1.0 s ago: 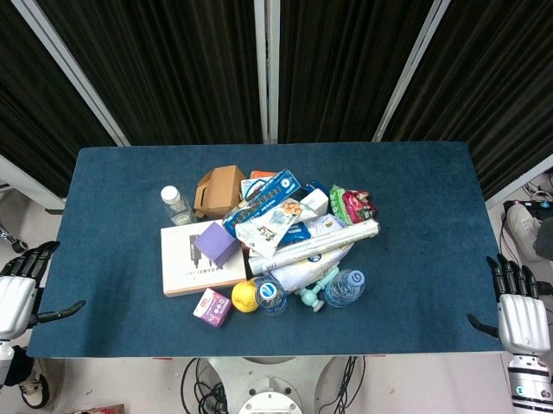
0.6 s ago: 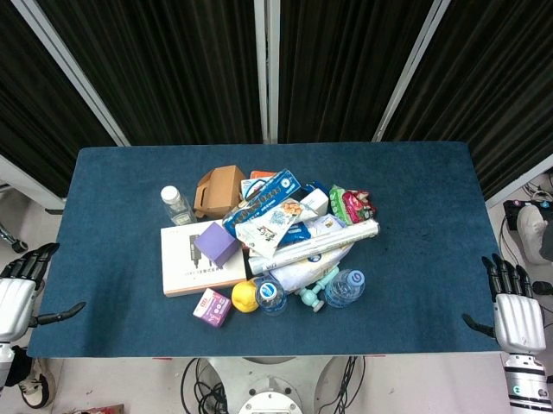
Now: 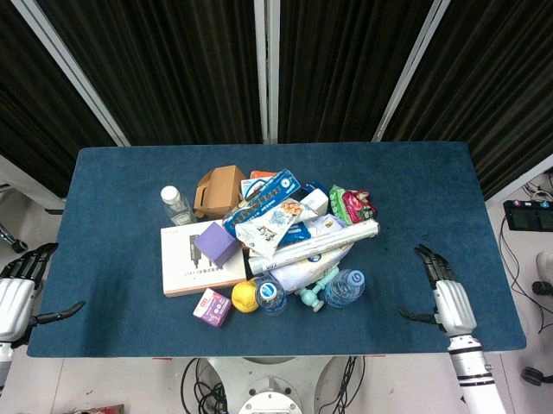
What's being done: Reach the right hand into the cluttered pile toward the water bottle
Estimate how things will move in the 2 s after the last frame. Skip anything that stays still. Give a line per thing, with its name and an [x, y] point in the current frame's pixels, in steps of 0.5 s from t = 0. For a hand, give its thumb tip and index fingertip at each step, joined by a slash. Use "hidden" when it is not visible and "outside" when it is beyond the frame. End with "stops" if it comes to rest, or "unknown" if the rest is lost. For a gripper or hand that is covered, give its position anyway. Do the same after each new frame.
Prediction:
clear water bottle with blue cap: [345, 288] [345, 288] [345, 284] [353, 282] [327, 239]
right robot hand: [399, 310]/[415, 248] [349, 314]/[362, 254] [339, 303]/[342, 265] [345, 300]/[350, 263] [318, 258]/[322, 218]

